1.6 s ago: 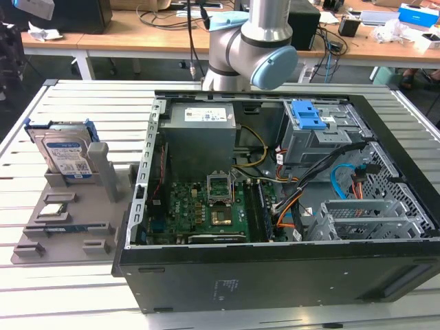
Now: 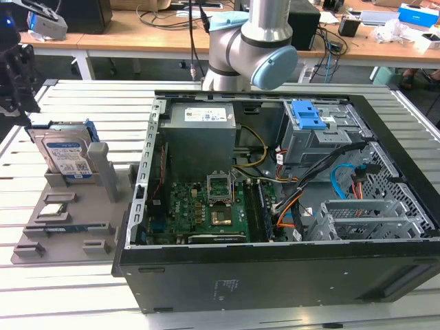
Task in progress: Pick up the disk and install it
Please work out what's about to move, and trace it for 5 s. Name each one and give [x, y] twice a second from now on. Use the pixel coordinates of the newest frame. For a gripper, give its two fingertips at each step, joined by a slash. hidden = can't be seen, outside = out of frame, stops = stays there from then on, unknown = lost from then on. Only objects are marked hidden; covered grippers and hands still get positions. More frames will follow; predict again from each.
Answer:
gripper: [31, 108]/[22, 120] [52, 119]/[45, 130] [58, 125]/[51, 136] [61, 129]/[54, 140] [64, 134]/[58, 146] [65, 137]/[59, 148] [65, 137]/[59, 148] stops

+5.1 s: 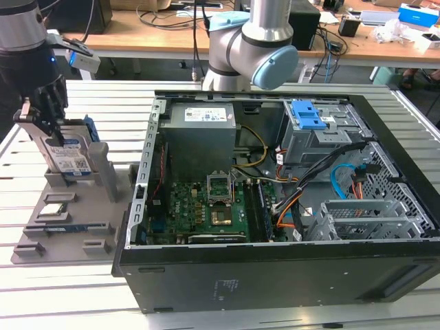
hard disk in blue caddy: [68, 149] [68, 147] [67, 145] [67, 142] [66, 139] [65, 136] [65, 134] [64, 132] [63, 129] [62, 126] [61, 123]
gripper: [63, 135]/[58, 144] [63, 133]/[58, 143] [62, 131]/[57, 140] [61, 127]/[56, 137] [60, 124]/[54, 133] [59, 121]/[53, 131] [58, 119]/[52, 128] [57, 116]/[51, 125] [56, 112]/[50, 122] [55, 109]/[49, 119] [54, 107]/[48, 116]

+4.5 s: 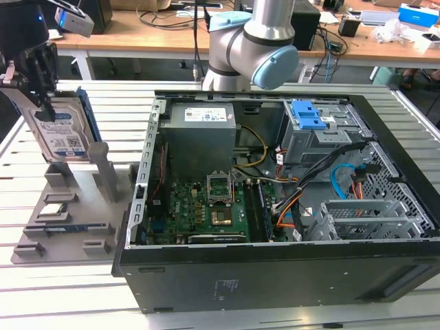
hard disk in blue caddy: [62, 126] [61, 123] [60, 120] [60, 118] [59, 115] [58, 112] [58, 109] [57, 106] [56, 102] [55, 99] [54, 95]
gripper: [55, 109]/[49, 119] [54, 107]/[48, 116] [53, 104]/[47, 113] [53, 101]/[47, 111] [52, 98]/[45, 107] [51, 95]/[44, 104] [49, 91]/[43, 100] [48, 87]/[42, 96] [47, 84]/[41, 93] [47, 80]/[40, 89] [45, 76]/[38, 85]

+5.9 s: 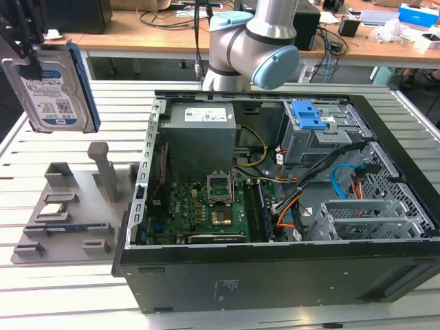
hard disk in blue caddy: [52, 88] [50, 81] [48, 76] [46, 72] [44, 65] [41, 59] [38, 50] [36, 43] [34, 37] [33, 34] [37, 34]
gripper: [43, 68]/[36, 76] [40, 61]/[33, 70] [38, 54]/[30, 63] [36, 49]/[28, 57] [33, 42]/[25, 50] [30, 35]/[22, 43] [27, 27]/[18, 35] [23, 18]/[14, 25] [21, 11]/[11, 18] stops

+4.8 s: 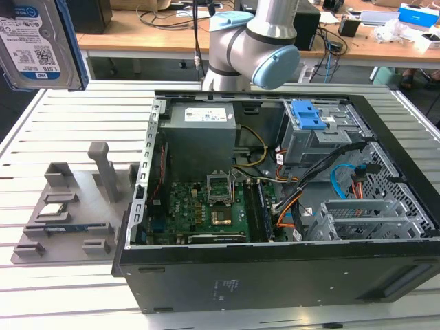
hard disk in blue caddy: [33, 34] [43, 34] [56, 35] [70, 35] [88, 36] [104, 36] [117, 36] [129, 36] [142, 36] [154, 37] [167, 37]
gripper: [20, 8]/[10, 15] [29, 8]/[20, 15] [44, 9]/[36, 16] [62, 9]/[54, 16] [77, 9]/[71, 16] [94, 10]/[88, 17] [108, 10]/[103, 17] [121, 10]/[117, 17] [135, 11]/[131, 18] [148, 11]/[145, 18] [161, 11]/[159, 18]

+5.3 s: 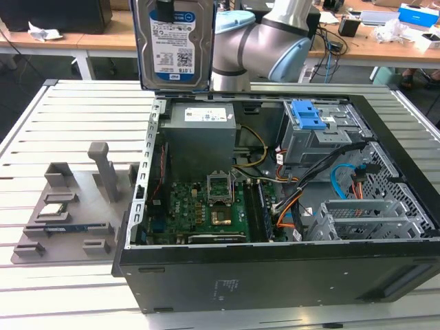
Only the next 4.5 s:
hard disk in blue caddy: [175, 37] [191, 38] [203, 38] [214, 39] [225, 39] [235, 39] [250, 39] [272, 40] [283, 40] [289, 41]
gripper: [171, 12]/[169, 18] [187, 12]/[186, 19] [199, 13]/[199, 19] [210, 13]/[211, 20] [223, 13]/[224, 20] [234, 14]/[236, 20] [246, 14]/[248, 21] [269, 15]/[273, 22] [281, 15]/[285, 22] [291, 16]/[296, 22]

